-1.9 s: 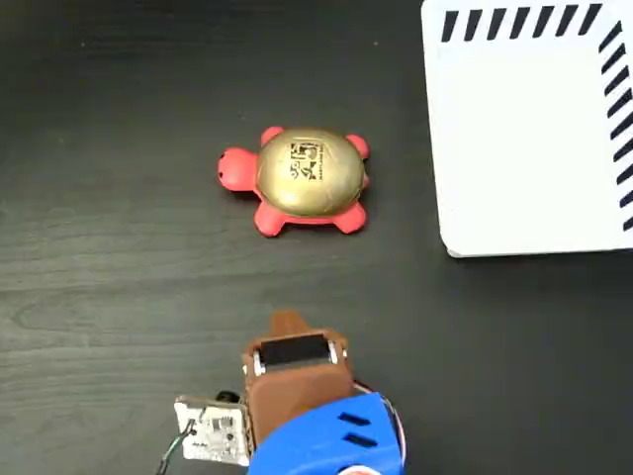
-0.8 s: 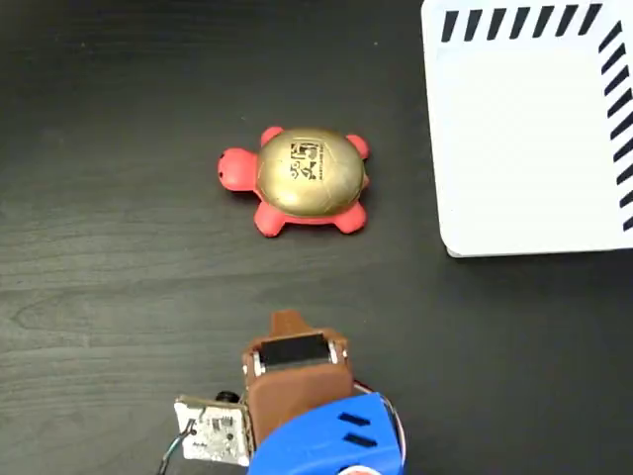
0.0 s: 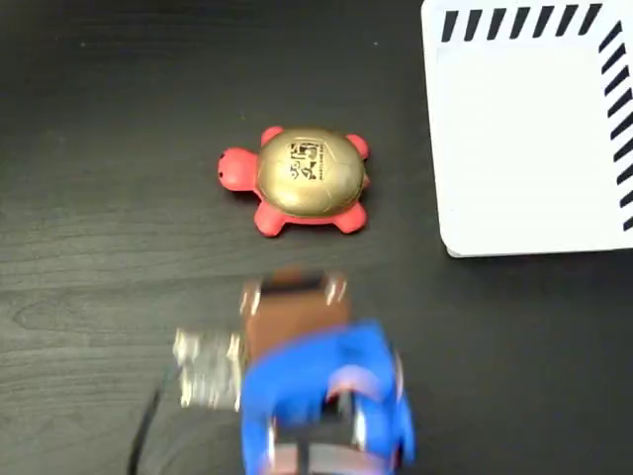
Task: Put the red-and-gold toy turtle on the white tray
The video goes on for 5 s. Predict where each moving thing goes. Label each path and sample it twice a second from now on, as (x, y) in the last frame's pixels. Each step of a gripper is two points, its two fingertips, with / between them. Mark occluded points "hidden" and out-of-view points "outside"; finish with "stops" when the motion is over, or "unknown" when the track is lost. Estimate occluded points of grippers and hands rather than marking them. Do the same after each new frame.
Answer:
red-and-gold toy turtle: (299, 179) (299, 179) hidden hidden hidden hidden hidden hidden hidden (423, 65) (459, 81)
brown robot gripper: (288, 269)/(291, 289) (292, 168)/(297, 231) (301, 121)/(309, 214) (306, 121)/(314, 219) (307, 123)/(315, 219) (307, 126)/(315, 218) (306, 131)/(313, 216) (327, 117)/(331, 198) (375, 80)/(371, 161) (423, 43)/(412, 124) (481, 41)/(463, 121)

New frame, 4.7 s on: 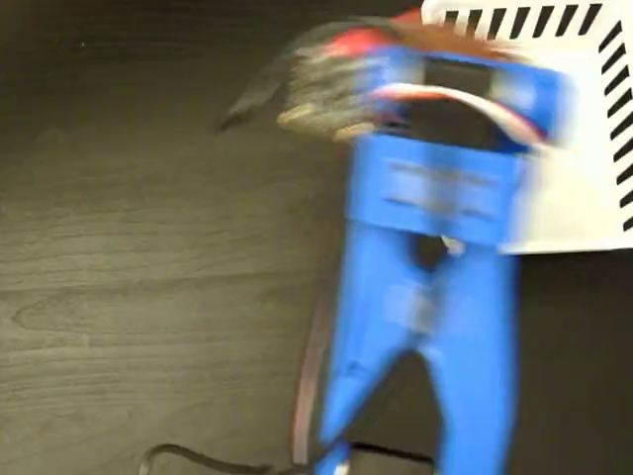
red-and-gold toy turtle: (423, 65) (490, 95) (556, 125) (540, 131) (534, 132) hidden hidden (538, 99) stops
brown robot gripper: (445, 26)/(431, 107) (513, 54)/(492, 134) (581, 82)/(552, 160) (564, 89)/(539, 167) (557, 80)/(533, 169) (558, 50)/(530, 162) (516, 27)/(494, 125) (309, 68)/(314, 120) (297, 170)/(301, 204) (285, 272)/(288, 288) (287, 312)/(290, 321)

